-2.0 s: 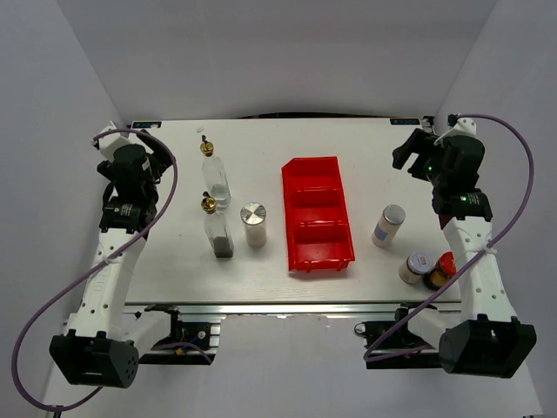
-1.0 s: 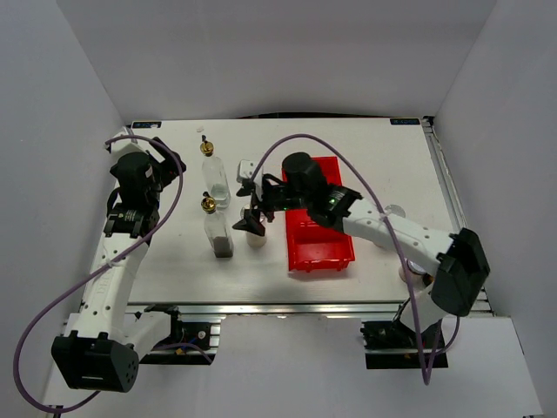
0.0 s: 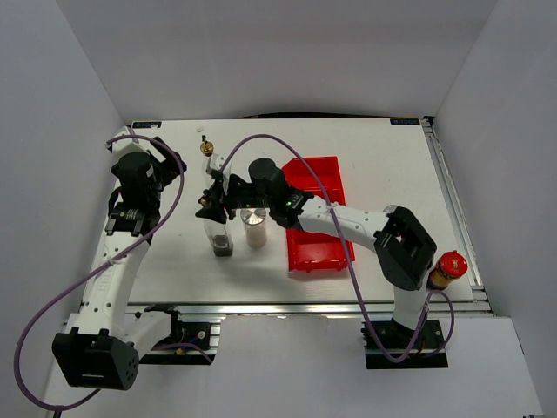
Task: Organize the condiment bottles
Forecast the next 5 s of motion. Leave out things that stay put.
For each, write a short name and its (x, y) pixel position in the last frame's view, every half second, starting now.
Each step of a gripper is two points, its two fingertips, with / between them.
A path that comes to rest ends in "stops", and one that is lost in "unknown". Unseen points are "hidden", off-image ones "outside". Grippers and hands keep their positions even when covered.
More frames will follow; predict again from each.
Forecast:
gold-spout glass bottle with dark contents: (217, 229) (221, 229) (247, 189) (317, 132) (320, 140) (324, 147) (327, 152) stops
clear gold-spout glass bottle: (215, 177) (215, 177) (215, 177) (215, 177) (215, 177) (215, 177) (215, 177) (215, 177) (215, 177) (220, 169) (245, 154)
robot's left gripper: (151, 170)/(176, 154) (151, 171)/(176, 155) (149, 172)/(175, 156) (158, 165)/(185, 154) (163, 165)/(190, 155) (165, 165)/(190, 153) (173, 167)/(200, 159) (190, 159)/(217, 155) (201, 150)/(219, 147) (204, 147)/(216, 145) (235, 105)/(248, 103)
robot's right gripper: (195, 213)/(198, 202) (196, 217)/(198, 206) (227, 144)/(233, 131) (303, 93)/(313, 86) (316, 115)/(327, 112) (326, 123)/(337, 122) (319, 120)/(343, 121) (324, 107)/(353, 107) (345, 120)/(377, 116) (364, 151)/(397, 152) (398, 162)/(431, 174)

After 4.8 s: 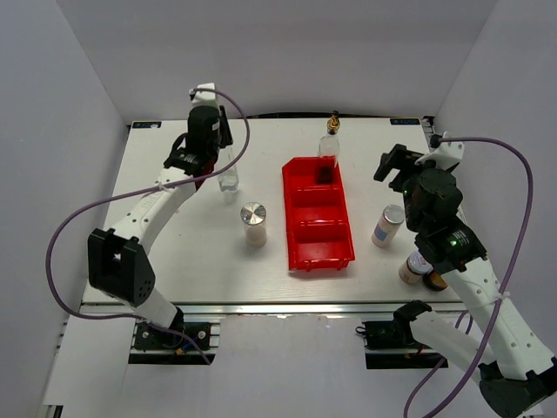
clear gold-spout glass bottle: (225, 161) (265, 147) (289, 146) (302, 152) stops
blue-label shaker: (388, 226) (388, 226) (388, 226) (388, 226) (388, 226) (388, 226) (388, 226) (390, 215) (361, 194) (332, 192) (331, 200)
robot's left gripper: (214, 129)/(226, 128) (253, 105)/(265, 102) (282, 113)/(295, 111) (289, 125)/(301, 122) (288, 124)/(311, 118) (285, 116)/(314, 111) (208, 116)/(239, 106) (164, 183)/(188, 166) (173, 178)/(198, 163) (184, 181)/(209, 169) (210, 190)/(235, 182)
robot's right gripper: (384, 154)/(417, 162) (406, 165)/(438, 180) (410, 169)/(442, 184) (405, 172)/(437, 186) (394, 180)/(425, 192) (385, 188)/(415, 198) (380, 198)/(408, 207) (385, 208)/(404, 214) (354, 157)/(375, 157) (321, 177)/(340, 173) (318, 191)/(343, 187)

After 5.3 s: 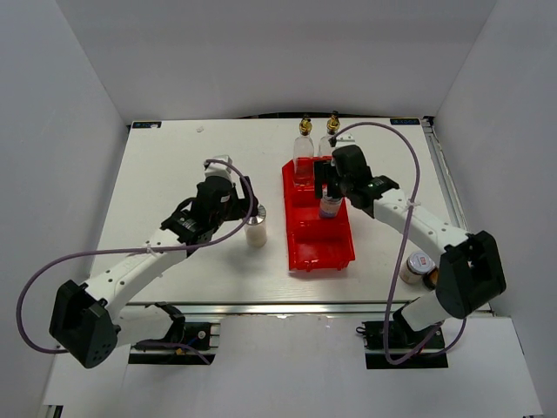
beige shaker with shiny steel lid: (254, 225) (254, 225) (267, 220) (295, 203) (305, 200) stops
robot's left gripper: (229, 203)/(256, 200) (238, 212)/(266, 214) (255, 195)/(279, 199) (291, 181)/(314, 188) (296, 188)/(318, 196) (300, 176)/(326, 186) (290, 153)/(318, 164) (226, 134)/(255, 135) (214, 132)/(240, 129) stops
robot's right gripper: (316, 187)/(343, 183) (339, 169)/(369, 168) (368, 179)/(399, 185) (404, 181)/(435, 194) (426, 200)/(456, 218) (442, 224)/(469, 246) (438, 237)/(462, 260) (441, 248)/(464, 272) (441, 246)/(464, 270) (448, 244)/(472, 269) (438, 256)/(461, 280)

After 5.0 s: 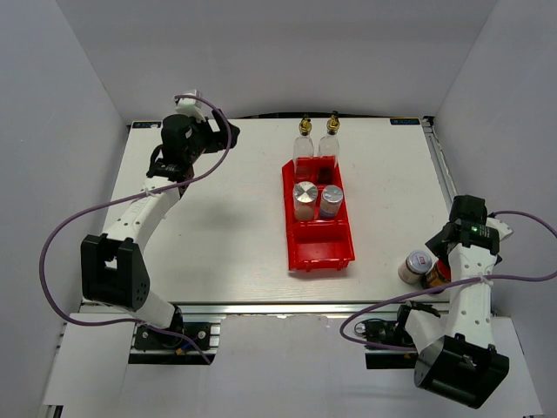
red-lid sauce jar: (440, 274) (440, 272) (440, 262) (433, 222) (358, 201) (332, 223) (336, 235) stops
robot's left gripper: (213, 132)/(238, 129) (212, 133)/(237, 130) (209, 137)/(233, 133) (206, 142)/(231, 138) (206, 145)/(231, 140) (204, 146)/(229, 141) (203, 147)/(228, 141) (203, 148)/(228, 143) stops
robot's right gripper: (439, 256)/(462, 280) (442, 256)/(459, 275) (440, 250)/(459, 269) (445, 201)/(467, 217) (349, 188)/(373, 189) (323, 209)/(346, 204) (329, 229)/(351, 224) (322, 227)/(349, 222) (338, 215)/(368, 214) (414, 234)/(441, 252) (404, 250)/(429, 269)

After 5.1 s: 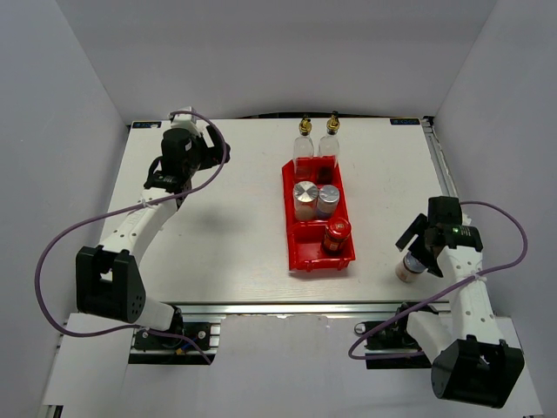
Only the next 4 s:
small white-lid jar: (413, 266) (413, 266) (388, 229) (347, 194) (301, 232) (310, 241) stops
robot's left gripper: (203, 152)/(228, 147) (201, 151)/(227, 145) (201, 150)/(227, 145) (197, 151)/(223, 144) (190, 161)/(216, 153) (189, 163)/(215, 155) (188, 162)/(215, 154) (186, 164)/(212, 155) (171, 168)/(198, 156)
robot's right gripper: (403, 250)/(428, 269) (399, 256)/(424, 274) (400, 254)/(418, 266) (334, 192)/(354, 188) (294, 235)/(311, 226) (304, 248)/(321, 239) (299, 243)/(320, 234) (296, 216)/(323, 206) (389, 192)/(419, 202)

